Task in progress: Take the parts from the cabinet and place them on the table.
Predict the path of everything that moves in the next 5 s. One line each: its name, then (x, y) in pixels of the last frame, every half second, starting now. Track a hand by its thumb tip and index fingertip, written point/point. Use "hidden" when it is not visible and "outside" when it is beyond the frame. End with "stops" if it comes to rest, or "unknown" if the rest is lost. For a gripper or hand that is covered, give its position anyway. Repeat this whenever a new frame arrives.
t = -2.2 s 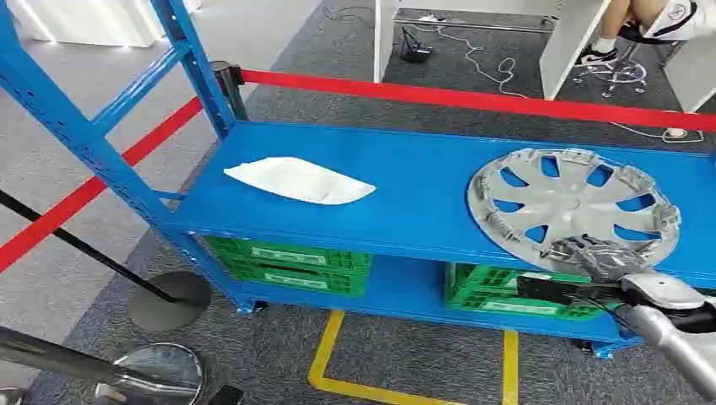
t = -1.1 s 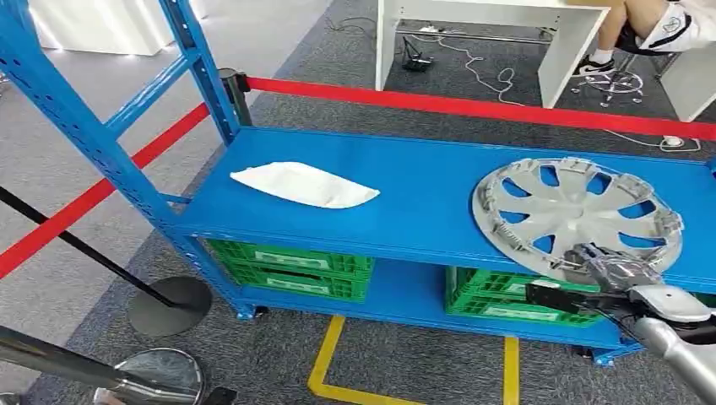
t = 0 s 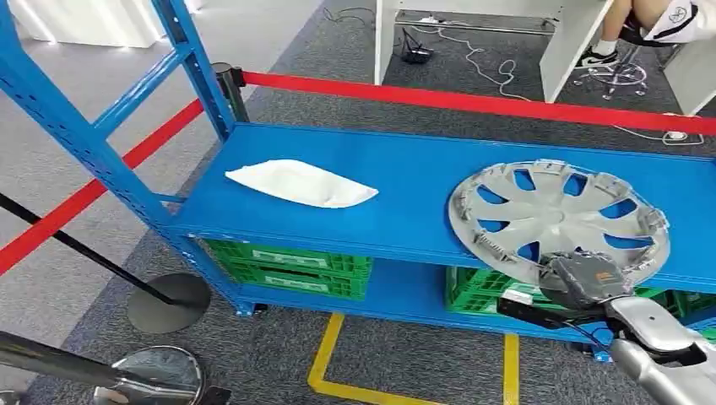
silver hubcap: (558, 225) (547, 226) (527, 226) (503, 224) (479, 221) (463, 220) (477, 222) (470, 222) (470, 219) (482, 216) (483, 214)
right robot hand: (545, 272)/(540, 260) (541, 270)/(538, 255) (539, 271)/(541, 251) (542, 271)/(539, 254) (546, 272)/(537, 258) (551, 271)/(538, 261) (563, 270)/(552, 262) (558, 274)/(545, 262) (567, 276)/(548, 262) (579, 272)/(559, 258) (580, 268)/(560, 255)

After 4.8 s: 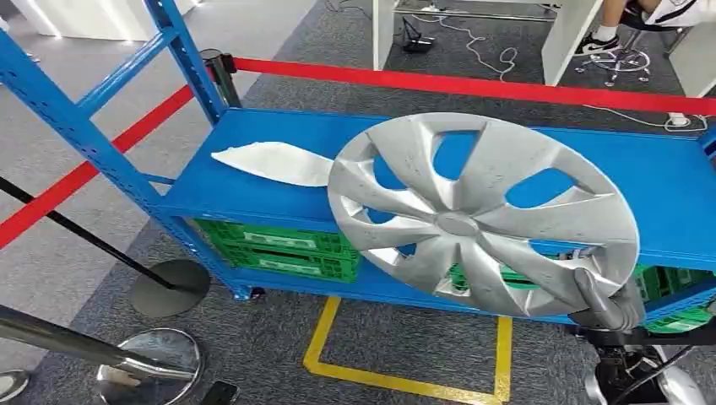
silver hubcap: (483, 215) (482, 213) (480, 211) (500, 214) (516, 216) (520, 213) (526, 213) (525, 214) (526, 211) (528, 217) (529, 220)
right robot hand: (581, 270)/(560, 256) (579, 266)/(560, 252) (578, 263)/(560, 248) (599, 266)/(581, 252) (616, 269)/(595, 254) (620, 268)/(600, 252) (624, 270)/(603, 253) (622, 271)/(601, 253) (620, 271)/(600, 252) (621, 277)/(602, 258) (622, 280)/(603, 261)

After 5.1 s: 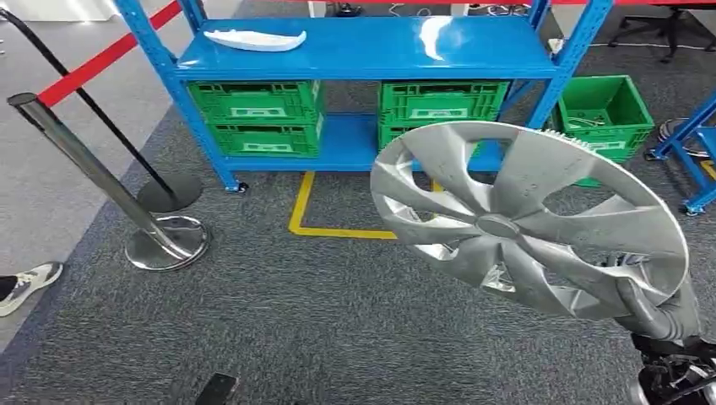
silver hubcap: (529, 220) (527, 221) (528, 226) (530, 232) (532, 239) (544, 221) (559, 196) (557, 203) (555, 210) stops
right robot hand: (622, 280)/(603, 261) (622, 281)/(602, 261) (625, 285)/(606, 265) (629, 291)/(610, 271) (633, 296)/(614, 277) (657, 279)/(636, 259) (685, 256)/(661, 235) (681, 260)/(656, 240) (680, 264)/(655, 243) (681, 262)/(656, 241) (684, 263)/(661, 243)

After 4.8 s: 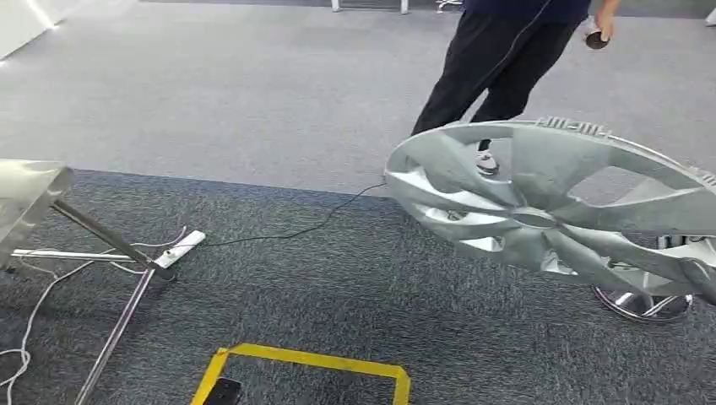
silver hubcap: (558, 208) (562, 213) (566, 210) (565, 211) (571, 211) (565, 212) (570, 218) (571, 214) (567, 217) (570, 217) (575, 222)
right robot hand: (682, 262)/(659, 242) (688, 267)/(665, 246) (693, 267)/(670, 244) (691, 264)/(668, 243) (696, 267)/(673, 246) (691, 266)/(669, 245) (697, 270)/(675, 249) (694, 267)/(672, 246) (690, 268)/(669, 247) (695, 270)/(674, 249) (684, 273)/(675, 251)

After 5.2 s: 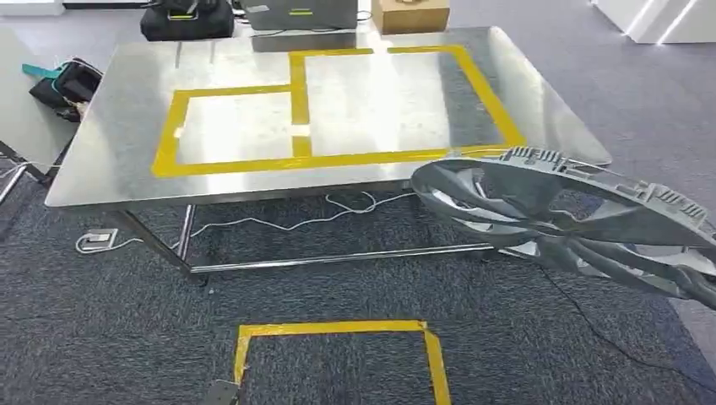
silver hubcap: (576, 224) (627, 206) (678, 188) (681, 173) (696, 177) (681, 190) (658, 199) (628, 217) (625, 230) (620, 250) (610, 251)
right robot hand: (679, 274)/(675, 252) outside outside outside outside outside outside (673, 260)/(695, 228) (662, 268)/(687, 240) (669, 296)/(677, 267) (651, 295)/(651, 270)

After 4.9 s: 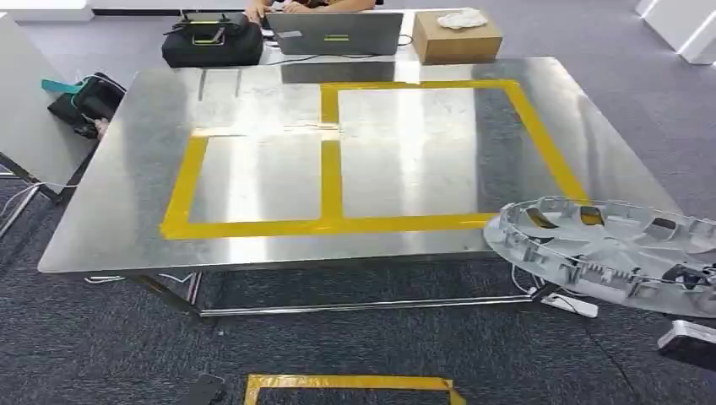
silver hubcap: (618, 257) (578, 224) (566, 214) (546, 204) (505, 201) (459, 199) (476, 196) (500, 195) (495, 196) stops
right robot hand: (660, 302)/(663, 275) (615, 269)/(601, 247) (590, 257)/(580, 237) (571, 245)/(564, 227) (526, 242)/(519, 226) (475, 242)/(467, 227) (499, 238)/(492, 223) (515, 237)/(509, 217) (496, 240)/(495, 196) (551, 241)/(577, 177) (646, 322)/(699, 235)

